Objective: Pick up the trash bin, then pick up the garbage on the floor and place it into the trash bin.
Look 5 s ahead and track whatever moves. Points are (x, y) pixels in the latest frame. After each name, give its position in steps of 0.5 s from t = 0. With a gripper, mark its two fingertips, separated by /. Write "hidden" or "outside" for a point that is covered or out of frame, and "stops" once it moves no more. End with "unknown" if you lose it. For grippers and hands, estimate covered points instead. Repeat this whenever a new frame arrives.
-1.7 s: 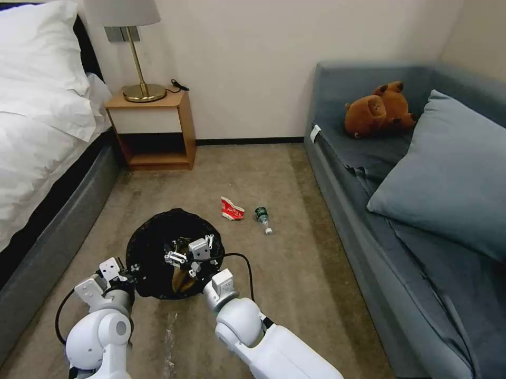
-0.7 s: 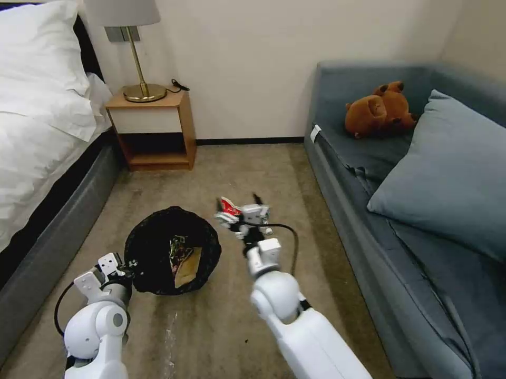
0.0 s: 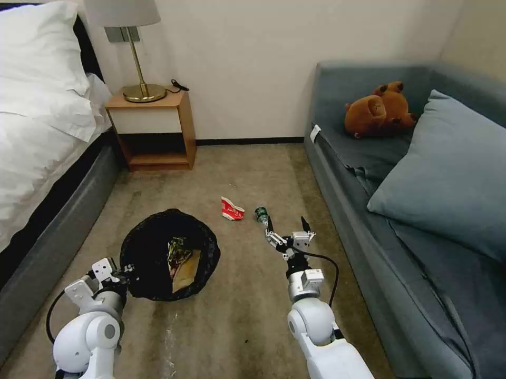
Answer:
red and white paper wrapper: (232, 210) (231, 211) (231, 213) (231, 216) (231, 219) (230, 224) (230, 228) (229, 232) (229, 236) (229, 241) (229, 247)
clear plastic bottle with green label: (263, 220) (263, 220) (264, 223) (264, 226) (263, 230) (263, 234) (264, 239) (264, 244) (265, 248) (265, 253) (265, 259)

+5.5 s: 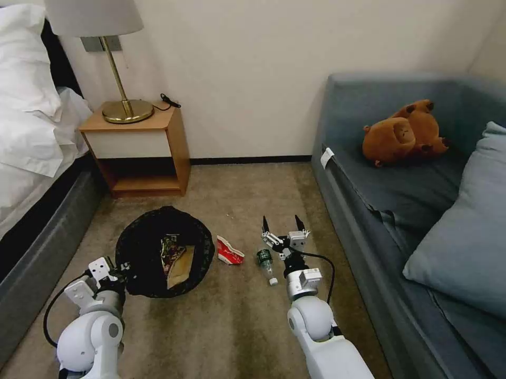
trash bin with black liner: (165, 252) (166, 252) (166, 253) (166, 252) (166, 252) (166, 253) (166, 253) (167, 251) (168, 249) (176, 249) (178, 250)
red and white paper wrapper: (229, 253) (227, 260) (227, 267) (227, 275) (227, 285) (226, 294) (225, 303) stops
clear plastic bottle with green label: (266, 265) (266, 273) (267, 281) (268, 290) (269, 301) (269, 311) (270, 321) stops
robot's left gripper: (127, 261)/(127, 260) (127, 261)/(128, 261) (128, 262)/(128, 262) (127, 260)/(128, 259) (127, 260)/(128, 260) (128, 260)/(129, 260) (128, 261)/(129, 260) (128, 261)/(129, 260) (129, 257)/(130, 257) (140, 254)/(140, 253) (141, 255)/(142, 255)
robot's right gripper: (295, 217)/(264, 219) (293, 218)/(262, 220) (291, 220)/(261, 222) (291, 220)/(261, 222) (292, 218)/(261, 220) (292, 219)/(262, 221) (292, 218)/(262, 220) (292, 217)/(261, 219) (291, 219)/(260, 221) (285, 227)/(254, 232) (282, 229)/(251, 234)

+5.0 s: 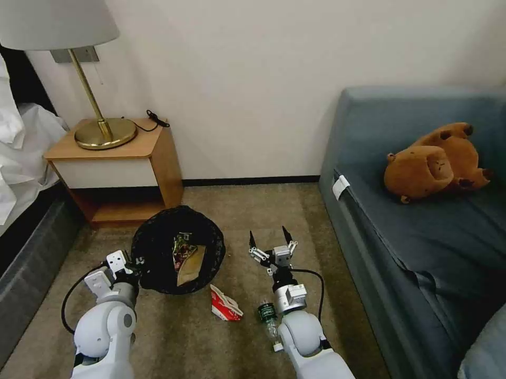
trash bin with black liner: (178, 250) (175, 248) (174, 248) (174, 249) (172, 251) (171, 254) stops
red and white paper wrapper: (225, 305) (225, 305) (225, 305) (225, 305) (225, 305) (225, 305) (225, 305) (228, 296) (235, 271) (242, 246) (240, 221)
robot's left gripper: (141, 255)/(142, 255) (138, 254)/(139, 253) (136, 253)/(137, 252) (135, 253)/(136, 252) (136, 257)/(136, 256) (133, 261)/(134, 260) (131, 262)/(132, 262) (131, 262)/(132, 262) (132, 262)/(132, 261) (131, 263)/(132, 262) (130, 265)/(131, 265)
robot's right gripper: (282, 229)/(251, 234) (272, 228)/(242, 235) (258, 242)/(231, 251) (246, 263)/(221, 276) (241, 278)/(219, 296) (238, 286)/(219, 308) (239, 293)/(224, 314) (235, 300)/(228, 309) (233, 298)/(233, 298) (246, 259)/(246, 259) (244, 221)/(244, 221)

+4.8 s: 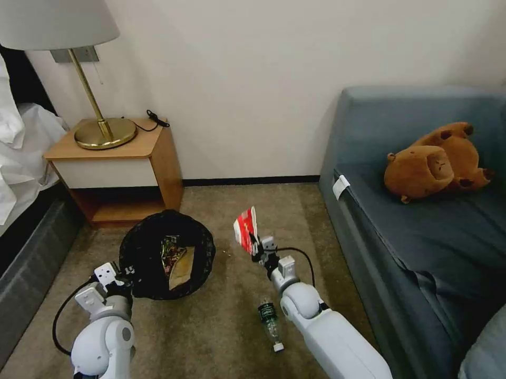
red and white paper wrapper: (247, 231) (225, 210) (190, 207) (172, 225) (176, 251) (178, 274) (171, 282) stops
robot's left gripper: (129, 264)/(130, 264) (134, 267)/(134, 267) (135, 266)/(136, 266) (136, 267)/(137, 266) stops
robot's right gripper: (250, 233)/(250, 233) (229, 213)/(229, 213) (195, 211)/(195, 211) (178, 228)/(178, 228) (182, 243)/(178, 246) (191, 239)/(170, 255) (227, 213)/(197, 228) (246, 213)/(216, 222) (260, 257)/(231, 263) (277, 288)/(249, 294) (279, 294)/(251, 298)

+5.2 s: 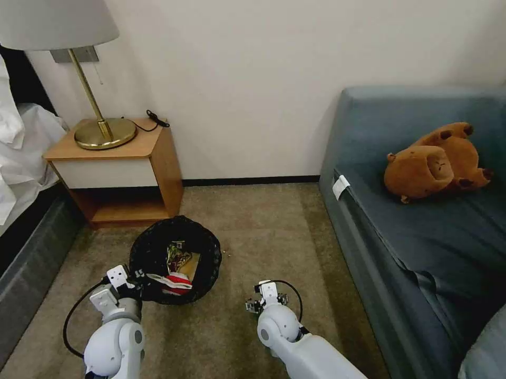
clear plastic bottle with green label: (270, 323) (270, 323) (270, 323) (269, 323) (271, 322) (271, 309) (266, 279) (249, 243) (220, 235) (198, 238) (192, 250)
robot's right gripper: (278, 295)/(251, 300) (281, 299)/(254, 304) (283, 302)/(257, 306) (288, 305)/(262, 308) (280, 304)/(268, 306) (277, 299)/(271, 300) (272, 248)/(266, 249) (252, 223)/(245, 225) (213, 208)/(205, 211) (184, 210)/(176, 214) (168, 217)/(161, 222)

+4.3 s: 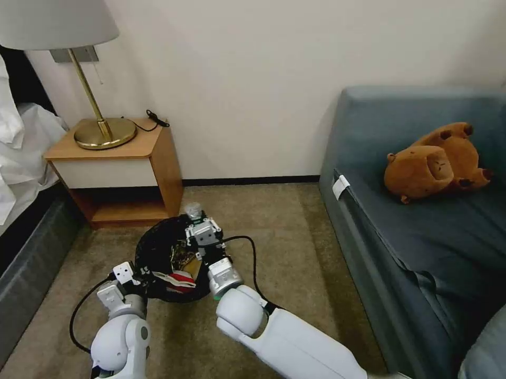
trash bin with black liner: (180, 258) (181, 258) (182, 258) (181, 258) (180, 258) (178, 258) (175, 260) (169, 259) (151, 246) (145, 241) (146, 242)
red and white paper wrapper: (177, 282) (177, 282) (177, 282) (176, 281) (176, 280) (174, 281) (172, 284) (168, 284) (154, 270) (146, 263) hidden
clear plastic bottle with green label: (201, 233) (195, 245) (189, 257) (188, 260) (188, 260) (187, 260) (184, 263) (179, 263) (163, 249) (157, 243) (158, 244)
robot's left gripper: (143, 264)/(144, 264) (143, 265)/(144, 265) (144, 265)/(145, 264) (143, 265)/(143, 264) (143, 264)/(144, 264) (141, 265)/(142, 265) (140, 264)/(141, 263) (132, 271)/(133, 271) (116, 262)/(117, 262) (114, 257)/(115, 256) (117, 259)/(120, 255)
robot's right gripper: (195, 210)/(187, 213) (171, 215)/(163, 220) (177, 216)/(160, 226) (190, 208)/(157, 226) (240, 194)/(207, 203) (288, 201)/(255, 204) (308, 208)/(276, 209) (313, 208)/(281, 208) (316, 209)/(283, 210) (315, 210)/(281, 212) (315, 214)/(282, 217)

